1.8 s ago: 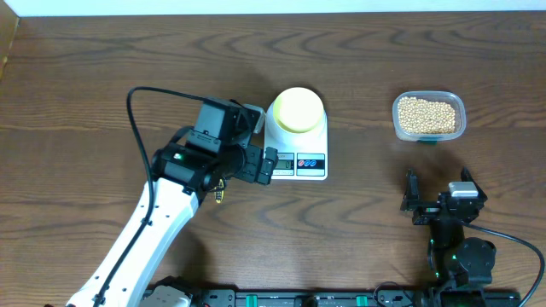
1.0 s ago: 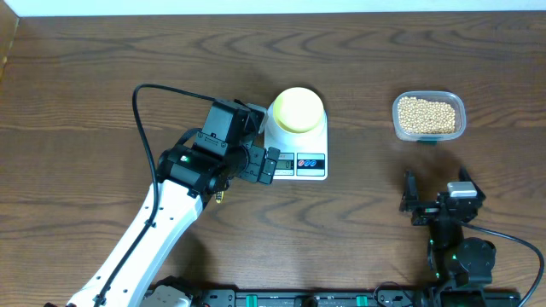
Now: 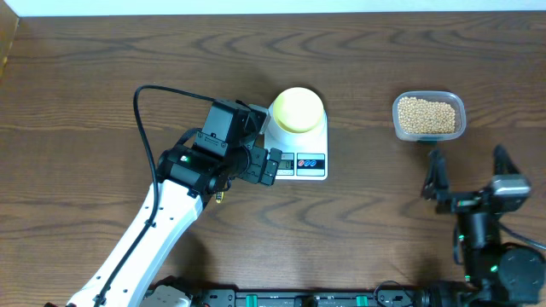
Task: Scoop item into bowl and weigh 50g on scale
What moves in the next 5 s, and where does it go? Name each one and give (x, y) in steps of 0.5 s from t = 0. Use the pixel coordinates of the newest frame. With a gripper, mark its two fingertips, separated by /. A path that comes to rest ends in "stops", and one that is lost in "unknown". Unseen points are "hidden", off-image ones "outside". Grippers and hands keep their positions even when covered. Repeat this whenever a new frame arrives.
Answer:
yellow measuring scoop: (221, 162) (221, 162) (221, 162) (221, 162) (221, 162) (221, 162) (221, 162) (221, 162) (221, 162) (222, 163) (230, 151)
robot's left gripper: (239, 145)/(279, 160) (240, 145)/(279, 160) (240, 145)/(279, 160) (188, 154)/(230, 151) (182, 167)/(218, 159) (193, 181)/(224, 174) (205, 180)/(230, 176) (213, 175)/(227, 173) (218, 174)/(224, 173) (222, 174)/(225, 174) (234, 169)/(237, 168)
robot's right gripper: (436, 148)/(495, 146) (429, 105)/(485, 99) (389, 114)/(431, 98) (363, 115)/(396, 99) (328, 123)/(357, 106) (328, 121)/(357, 105) (328, 121)/(357, 105) (328, 121)/(357, 105) (328, 122)/(357, 106) (328, 123)/(356, 107) (325, 127)/(349, 111)

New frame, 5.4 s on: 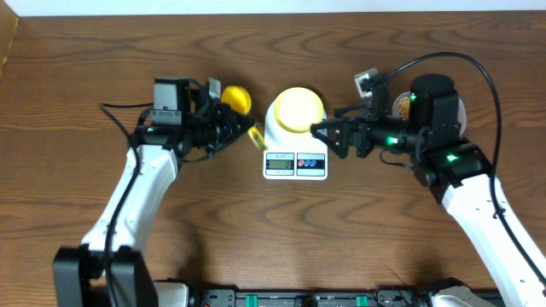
yellow measuring scoop: (241, 109) (255, 91) (265, 80) (268, 81) (271, 83) (274, 84) (279, 79) (331, 65) (402, 60) (429, 65) (440, 69)
robot's left gripper: (251, 119)/(253, 118) (262, 90)/(263, 87) (285, 94)/(285, 91) (285, 94)/(285, 91) (288, 96)/(289, 93) (291, 98)/(291, 95) (289, 111)/(293, 81) (286, 111)/(296, 85) (244, 150)/(274, 139) (208, 145)/(243, 138) (204, 145)/(241, 138)
robot's right gripper: (311, 128)/(332, 114) (289, 119)/(308, 109) (286, 112)/(299, 107) (291, 108)/(298, 106) (291, 107)/(297, 105) (292, 106)/(295, 105) (296, 103)/(296, 103) (339, 80)/(339, 80) (426, 88)/(426, 88) (440, 89)/(440, 89) (445, 90)/(445, 90)

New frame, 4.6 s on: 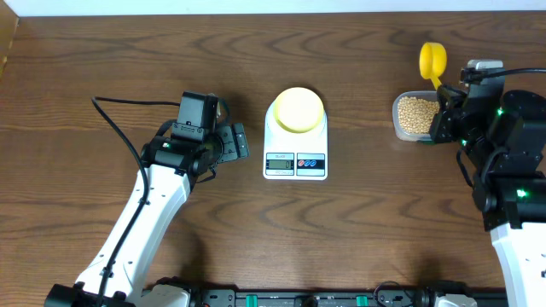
yellow measuring scoop: (434, 67) (441, 69) (445, 53) (456, 47) (451, 55) (446, 58) (450, 65) (463, 78) (462, 86) (456, 91) (456, 92)
robot's left gripper: (206, 145)/(242, 138) (204, 145)/(241, 138) (204, 145)/(241, 138) (204, 145)/(241, 138) (247, 145)/(279, 157) (247, 146)/(280, 162) (246, 141)/(280, 157) (246, 141)/(280, 157) (247, 141)/(280, 157) (247, 141)/(281, 157) (251, 143)/(284, 159)
robot's right gripper: (441, 91)/(441, 91) (445, 89)/(445, 89) (450, 75)/(450, 75) (459, 69)/(459, 69) (452, 79)/(452, 79) (452, 78)/(452, 78) (449, 85)/(449, 85) (469, 96)/(469, 96) (464, 101)/(464, 101) (456, 105)/(456, 105) (456, 104)/(456, 104)

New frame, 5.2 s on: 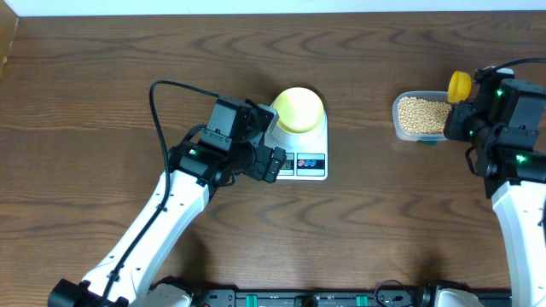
yellow measuring scoop: (459, 92) (449, 103) (440, 113) (436, 114) (435, 116) (431, 118) (427, 119) (428, 119) (428, 120) (434, 120) (447, 120)
robot's right gripper: (462, 106)/(462, 106) (447, 117)/(447, 117) (446, 119)/(446, 119) (438, 123)/(438, 123) (437, 128)/(437, 128) (438, 130)/(438, 130) (434, 129)/(434, 129) (436, 133)/(436, 133) (436, 135)/(436, 135) (446, 136)/(446, 136) (462, 137)/(462, 137)

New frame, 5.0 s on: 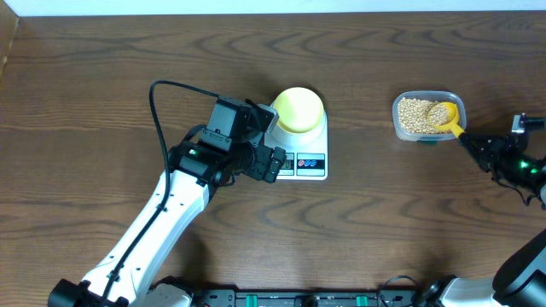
yellow measuring scoop: (447, 120) (452, 121) (450, 113) (423, 106) (397, 100) (362, 94) (330, 88) (316, 89) (309, 96) (304, 103) (303, 105)
robot's right gripper: (462, 137)/(462, 137) (468, 136)/(468, 136) (468, 132)/(468, 132) (454, 127)/(454, 127) (424, 121)/(424, 121) (389, 103)/(389, 103) (349, 98)/(349, 98) (326, 104)/(326, 104) (330, 109)/(330, 109) (317, 116)/(317, 116) (321, 119)/(321, 119)

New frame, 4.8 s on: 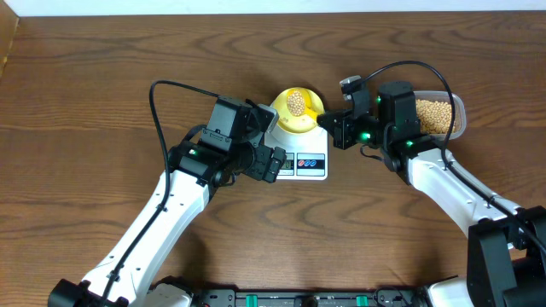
yellow measuring scoop: (303, 105) (304, 105) (305, 103) (309, 98) (307, 97) (308, 97) (333, 88) (395, 67) (435, 100) (443, 117) (436, 117)
robot's right gripper: (319, 118)/(319, 118) (322, 118)/(322, 118) (323, 117)/(323, 117) (326, 112)/(326, 112) (325, 112)/(325, 112) (327, 109)/(327, 109) (324, 104)/(324, 104) (391, 78)/(391, 78) (438, 125)/(438, 125) (447, 133)/(447, 133) (437, 130)/(437, 130)

